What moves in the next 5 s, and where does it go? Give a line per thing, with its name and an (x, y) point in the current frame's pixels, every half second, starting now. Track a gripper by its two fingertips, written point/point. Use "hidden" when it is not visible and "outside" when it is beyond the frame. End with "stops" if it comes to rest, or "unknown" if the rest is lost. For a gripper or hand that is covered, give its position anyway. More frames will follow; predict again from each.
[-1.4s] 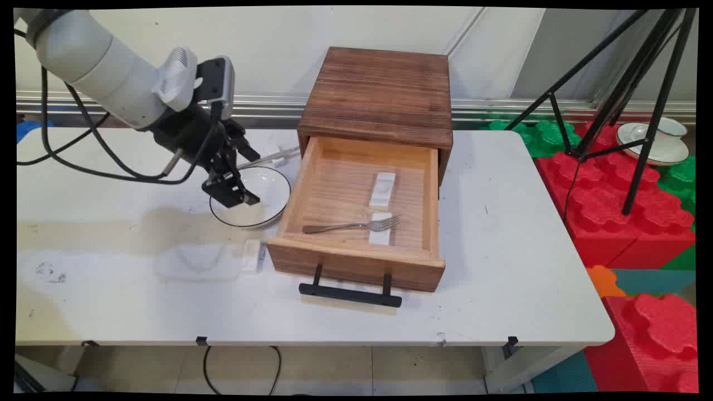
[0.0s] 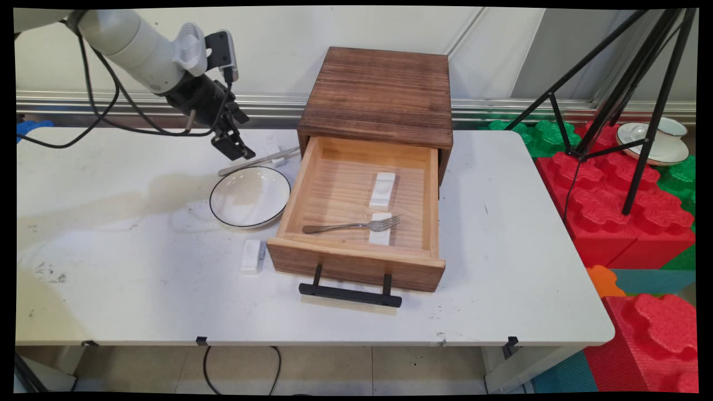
black robot gripper: (253, 156)/(246, 120) (255, 155)/(248, 124) (258, 154)/(250, 128) (259, 155)/(252, 132) (258, 159)/(252, 139) (257, 162)/(252, 144) (257, 165)/(252, 149) (258, 166)/(253, 153) stops

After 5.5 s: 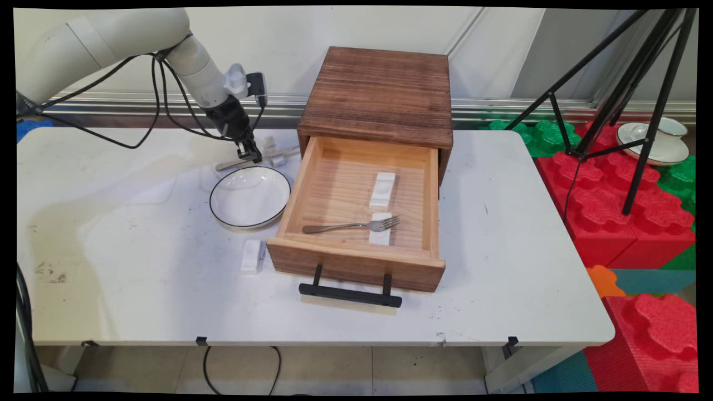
silver table knife: (257, 157) (253, 156) (248, 155) (249, 154) (261, 150) (273, 146) (288, 138) (312, 128) (343, 130) (365, 136) (368, 150)
black robot gripper: (257, 160)/(255, 155) (252, 160)/(251, 154) (247, 160)/(246, 153) (248, 158)/(247, 151) (258, 155)/(258, 148) (269, 152)/(269, 145) (283, 146)/(285, 138) (306, 136)/(308, 128) (337, 138)/(340, 130) (359, 144)/(361, 136) (362, 157)/(363, 150)

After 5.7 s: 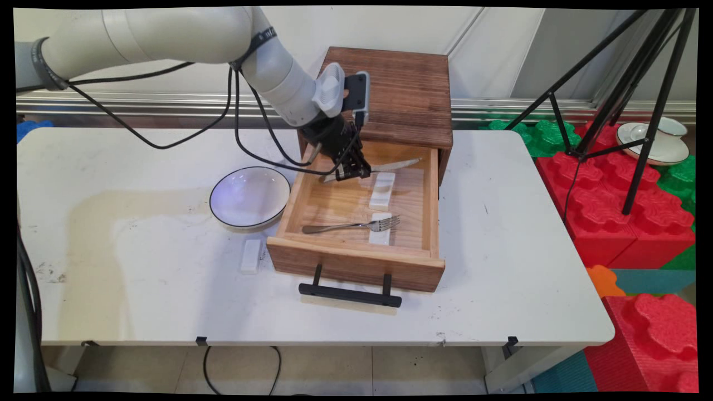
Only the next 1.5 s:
silver table knife: (371, 169) (368, 178) (364, 188) (361, 196)
black robot gripper: (365, 175)/(365, 168) (363, 184)/(363, 169) (360, 194)/(361, 169) (358, 203)/(359, 169)

